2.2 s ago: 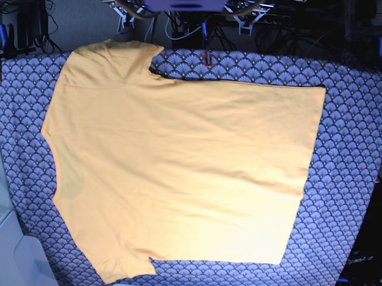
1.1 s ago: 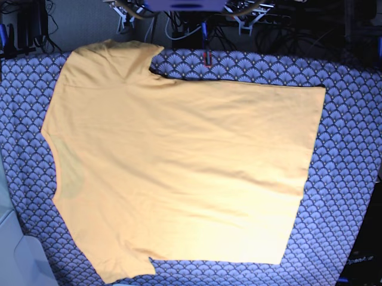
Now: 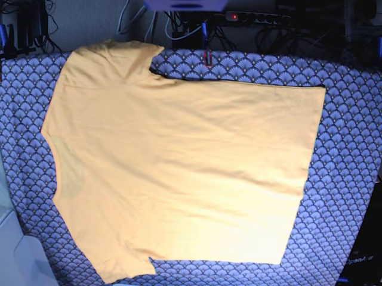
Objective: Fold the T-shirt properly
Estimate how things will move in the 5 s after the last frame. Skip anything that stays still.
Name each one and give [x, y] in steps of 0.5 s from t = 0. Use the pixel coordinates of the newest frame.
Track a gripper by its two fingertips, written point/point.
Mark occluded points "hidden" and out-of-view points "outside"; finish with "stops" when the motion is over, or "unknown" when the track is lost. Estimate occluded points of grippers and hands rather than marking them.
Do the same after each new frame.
robot's left gripper: outside outside outside [294, 16]/[294, 16] [319, 74]/[319, 74] [317, 110]/[317, 110] [335, 109]/[325, 109] [341, 109]/[331, 109] [343, 108]/[333, 108] stops
robot's right gripper: outside outside outside [78, 29]/[77, 29] [86, 68]/[84, 68] [75, 95]/[72, 95] [54, 70]/[45, 69] [50, 69]/[41, 67] [59, 59]/[49, 58] [71, 68]/[60, 68] [74, 71]/[64, 71]

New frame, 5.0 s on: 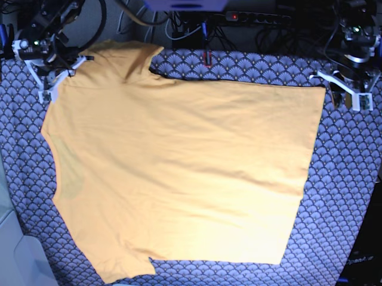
robot's left gripper: [344, 106]/[334, 106] [344, 104]/[334, 104] [344, 104]/[334, 104] [344, 105]/[334, 105] [337, 95]/[322, 96] [335, 84]/[322, 89] [331, 90]/[317, 94] [328, 93]/[315, 97] [321, 95]/[320, 95] [325, 99]/[324, 99] [330, 115]/[329, 115]
robot's right gripper: [74, 71]/[64, 71] [71, 70]/[61, 70] [78, 71]/[69, 70] [69, 68]/[68, 67] [66, 69]/[65, 69] [66, 69]/[65, 69] [66, 69]/[65, 69] [66, 69]/[65, 69] [66, 69]/[65, 69] [60, 73]/[58, 73] [49, 99]/[48, 100]

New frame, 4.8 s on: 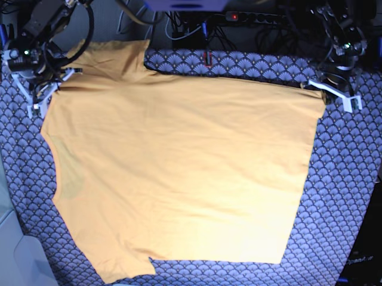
yellow T-shirt: [171, 162] [171, 168] [172, 170] [172, 170] [173, 170] [173, 170] [173, 170] [171, 171] [170, 173] [169, 183] [168, 193]
robot's left gripper: [326, 103]/[325, 103] [339, 141]/[339, 141] [328, 112]/[326, 112] [323, 95]/[309, 95] [307, 91]/[294, 92] [302, 87]/[289, 88] [295, 85]/[294, 85] [308, 97]/[307, 97] [319, 126]/[318, 126] [318, 159]/[317, 159] [317, 170]/[316, 170]
robot's right gripper: [57, 86]/[55, 86] [42, 118]/[41, 118] [46, 127]/[45, 127] [52, 128]/[50, 128] [56, 124]/[55, 124] [56, 124]/[55, 124] [56, 124]/[55, 124] [57, 124]/[56, 125] [65, 127]/[64, 127] [63, 143]/[61, 143] [63, 170]/[62, 170]

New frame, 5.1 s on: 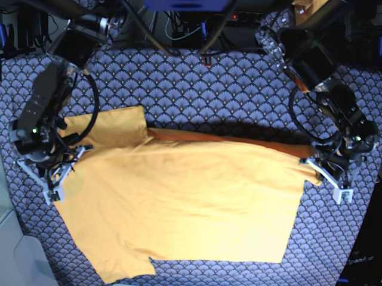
robot's left gripper: [317, 175]/[317, 175] [320, 193]/[319, 193] [306, 198]/[306, 198] [304, 192]/[303, 192] [304, 187]/[303, 187] [304, 186]/[303, 186] [303, 182]/[303, 182] stops
robot's right gripper: [66, 170]/[64, 171] [65, 189]/[64, 189] [63, 199]/[62, 199] [79, 187]/[77, 187] [96, 178]/[84, 180] [86, 177]/[74, 179] [85, 167]/[73, 168] [93, 164]/[85, 164] [86, 166]/[78, 166] [88, 165]/[76, 166] [83, 160]/[71, 160]

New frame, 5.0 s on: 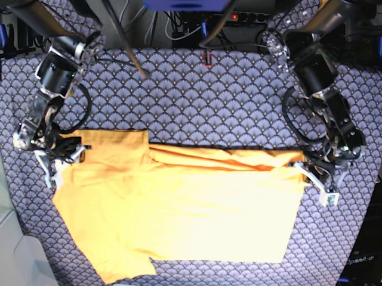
robot's left gripper: [304, 179]/[303, 179] [304, 178]/[303, 178] [304, 179]/[303, 179] [313, 195]/[312, 195] [308, 194]/[307, 194] [303, 206]/[302, 206] [304, 212]/[304, 212] [303, 207]/[302, 207] [302, 202]/[301, 202] [302, 198]/[302, 198] [301, 190]/[300, 190]
robot's right gripper: [84, 159]/[72, 159] [84, 160]/[82, 160] [82, 170]/[81, 170] [80, 183]/[79, 183] [82, 202]/[81, 202] [78, 209]/[76, 209] [74, 229]/[73, 229] [77, 200]/[76, 200] [73, 195]/[62, 192] [81, 182]/[70, 178] [83, 175]/[73, 171]

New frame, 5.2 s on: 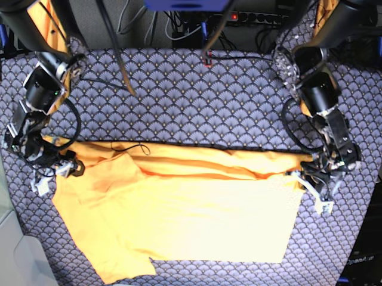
robot's right gripper: [83, 172]/[73, 168] [83, 184]/[72, 183] [81, 190]/[71, 189] [89, 190]/[78, 190] [85, 189]/[74, 189] [86, 183]/[76, 183] [81, 182]/[80, 182] [79, 197]/[78, 197] [81, 183]/[80, 183] [75, 186]/[72, 186] [70, 192]/[57, 190]

